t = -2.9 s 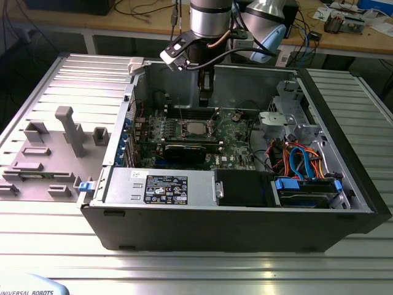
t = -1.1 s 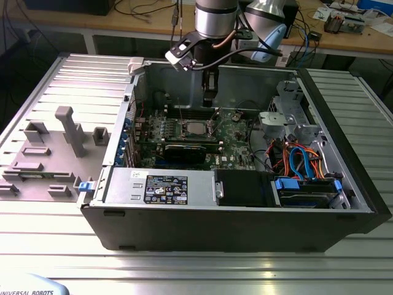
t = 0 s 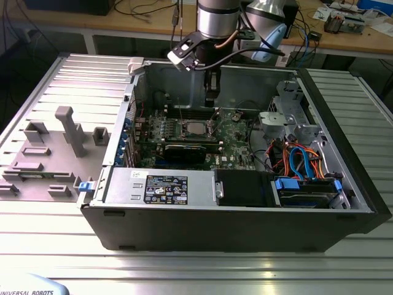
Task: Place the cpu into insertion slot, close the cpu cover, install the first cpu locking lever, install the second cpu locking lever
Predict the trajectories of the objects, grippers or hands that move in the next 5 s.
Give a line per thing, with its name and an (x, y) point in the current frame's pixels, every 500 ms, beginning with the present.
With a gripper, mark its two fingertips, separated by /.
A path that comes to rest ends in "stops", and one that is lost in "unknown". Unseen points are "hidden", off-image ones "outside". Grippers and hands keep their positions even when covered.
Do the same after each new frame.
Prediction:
gripper: (209, 106)/(209, 106) (209, 107)/(209, 106) (209, 107)/(209, 106) (209, 107)/(209, 106) (217, 107)/(217, 107) (224, 108)/(224, 108) (226, 108)/(226, 108) stops

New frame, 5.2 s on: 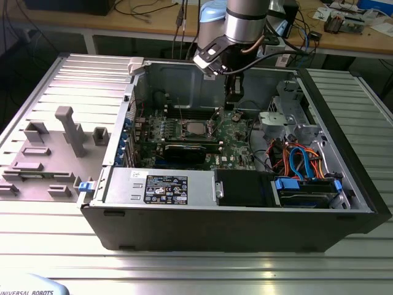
gripper: (228, 109)/(228, 109) (231, 112)/(231, 112) (231, 116)/(231, 116) (230, 118)/(230, 118) (228, 118)/(228, 118) (227, 118)/(227, 118) (225, 118)/(225, 118) stops

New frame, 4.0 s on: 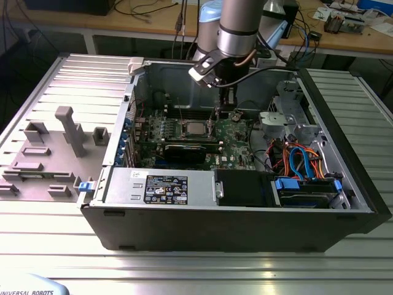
metal CPU socket cover: (212, 121) (212, 121) (211, 121) (211, 121) (210, 121) (208, 121) (204, 123) (201, 125) (197, 127) stops
gripper: (223, 118)/(223, 118) (222, 118)/(222, 118) (222, 118)/(222, 118) (222, 118)/(222, 118) (220, 118)/(220, 117) (218, 118)/(218, 117) (216, 117)/(216, 117) stops

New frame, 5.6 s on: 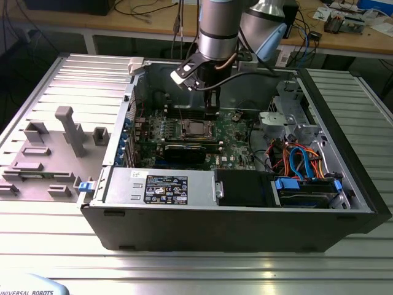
gripper: (208, 120)/(208, 120) (203, 121)/(203, 121) (199, 122)/(199, 122) (195, 123)/(195, 123) (194, 123)/(194, 123) (193, 123)/(193, 123) (193, 123)/(193, 123) (190, 123)/(190, 123) (187, 128)/(187, 128) stops

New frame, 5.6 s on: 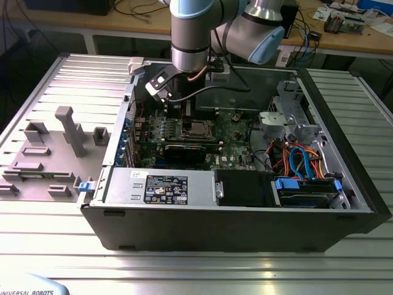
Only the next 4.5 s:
gripper: (187, 128)/(187, 128) (187, 129)/(187, 129) (187, 128)/(187, 128) (189, 127)/(189, 127) (195, 128)/(195, 128) (196, 128)/(196, 128) stops

